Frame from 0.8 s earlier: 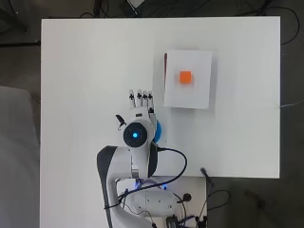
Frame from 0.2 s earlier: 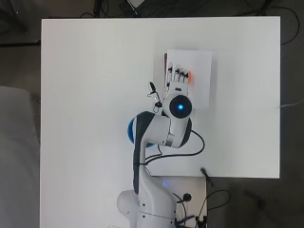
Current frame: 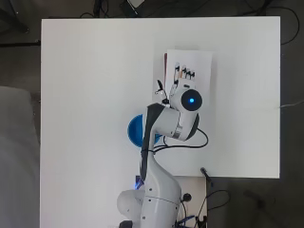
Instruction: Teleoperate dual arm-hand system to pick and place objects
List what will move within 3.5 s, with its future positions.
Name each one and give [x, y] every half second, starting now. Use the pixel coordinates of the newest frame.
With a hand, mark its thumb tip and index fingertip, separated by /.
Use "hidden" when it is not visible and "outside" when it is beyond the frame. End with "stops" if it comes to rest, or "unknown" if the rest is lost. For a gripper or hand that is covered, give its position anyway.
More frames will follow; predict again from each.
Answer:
orange cube: [185, 77] [185, 77] [178, 77] [153, 92] [146, 117] hidden hidden hidden
robot hand: [158, 80]/[177, 62] [173, 67]/[190, 52] [171, 74]/[178, 67] [144, 92]/[147, 84] [139, 118]/[143, 108] [139, 122]/[146, 110] [139, 109]/[151, 95] [139, 97]/[155, 80]

